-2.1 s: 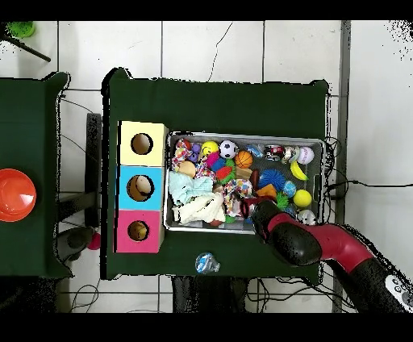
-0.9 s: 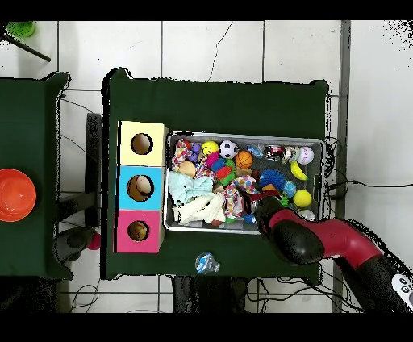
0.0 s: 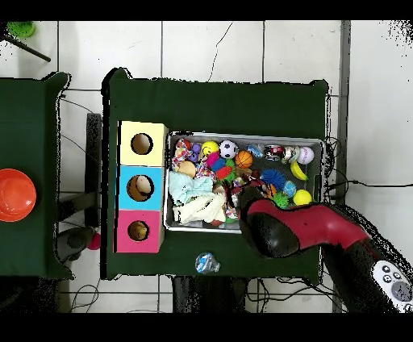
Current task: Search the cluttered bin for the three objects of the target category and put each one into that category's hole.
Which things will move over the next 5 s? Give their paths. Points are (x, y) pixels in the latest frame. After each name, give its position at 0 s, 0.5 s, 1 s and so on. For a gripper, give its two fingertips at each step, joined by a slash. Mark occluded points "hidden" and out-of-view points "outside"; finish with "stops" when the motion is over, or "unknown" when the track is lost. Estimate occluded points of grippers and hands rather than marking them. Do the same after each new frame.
gripper: (236, 180)/(248, 175) (215, 176)/(227, 170) (198, 179)/(210, 172) (198, 180)/(210, 174) (201, 179)/(213, 173) (203, 175)/(215, 169) (206, 188)/(218, 185) (206, 204)/(219, 202) (203, 200)/(215, 200) (198, 191)/(210, 192) (182, 199)/(194, 199)

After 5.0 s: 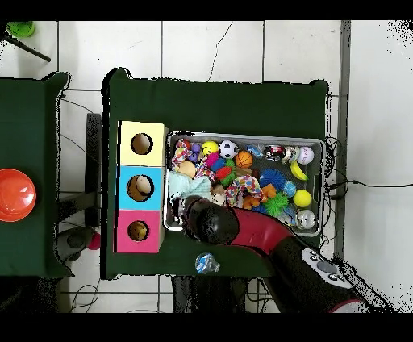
cream cloth: (200, 209) (202, 210) (209, 209) (222, 202) (232, 191) (233, 189) (236, 187) (241, 184) (253, 180) (270, 176) (270, 170)
polka-dot cloth: (243, 192) (243, 192) (244, 191) (249, 187) (256, 183) (256, 183) (257, 182) (259, 180) (264, 180) hidden hidden
multicolour spiky caterpillar toy: (221, 168) (221, 168) (221, 168) (222, 168) (226, 166) (226, 166) (226, 166) (228, 164) (230, 164) stops
brown toy football: hidden hidden hidden hidden (232, 210) (233, 210) (235, 209) hidden (221, 202) (221, 194) (222, 194)
gripper: (179, 200)/(192, 200) (175, 215)/(187, 214) (186, 219)/(197, 215) (201, 208)/(213, 205) (209, 193)/(221, 191) (215, 189)/(215, 189) (218, 188)/(218, 188) (224, 180)/(224, 180) (244, 173)/(244, 173) (270, 166)/(270, 166) (270, 160)/(270, 160)

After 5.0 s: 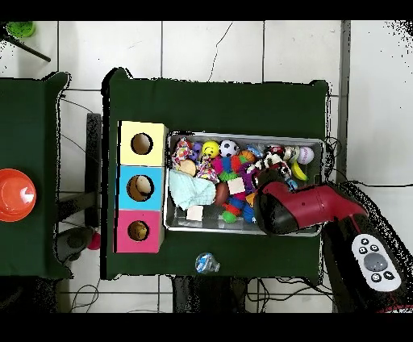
cream cloth: (270, 170) (269, 168) (270, 167) (268, 168) (264, 171) (253, 176) (246, 180) (245, 182) (249, 179) stops
light blue cloth: (192, 190) (192, 190) (192, 190) (192, 190) (192, 190) (191, 190) (188, 191) (185, 193) stops
gripper: (268, 159)/(268, 159) (265, 156)/(265, 156) (267, 156)/(267, 156) (260, 160)/(271, 155) (243, 172)/(255, 167) (223, 182)/(234, 178) (210, 188)/(221, 183) (205, 198)/(216, 195) (203, 201)/(214, 199) (201, 202)/(211, 201) (199, 199)/(209, 199)

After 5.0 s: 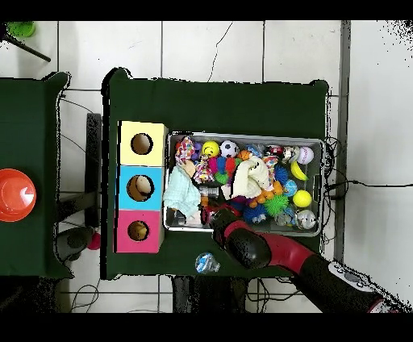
light blue cloth: (182, 192) (181, 190) (176, 184) (185, 186) (189, 186) stops
gripper: (199, 200)/(209, 199) (198, 196)/(209, 194) (191, 181)/(203, 178) (197, 179)/(210, 176) (199, 190)/(211, 187) (203, 192)/(215, 189) (211, 183)/(224, 180) (217, 146)/(230, 143) (214, 130)/(228, 128) (198, 136)/(210, 133) (197, 141)/(210, 138)

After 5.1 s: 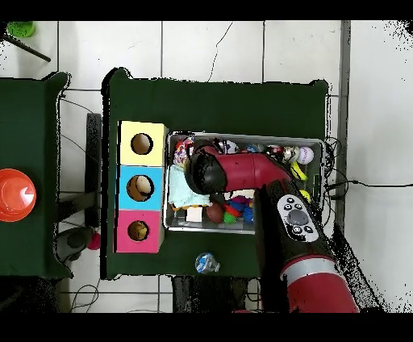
gripper: (198, 141)/(210, 138) (209, 138)/(222, 135) (214, 140)/(226, 137) (212, 150)/(225, 148) (209, 159)/(222, 158) (210, 152)/(223, 151) (217, 130)/(230, 129) (214, 133)/(227, 133) (209, 138)/(222, 139) (208, 143)/(221, 144) (205, 150)/(217, 151)

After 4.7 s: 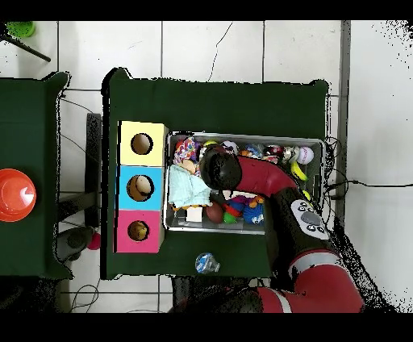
gripper: (206, 148)/(218, 149) (205, 150)/(217, 151) (205, 150)/(217, 151) (204, 151)/(216, 152) (202, 163)/(214, 164) (201, 170)/(212, 170) (204, 157)/(215, 158) (208, 160)/(213, 160) (206, 172)/(208, 172) (202, 172)/(214, 173) (202, 172)/(214, 172)

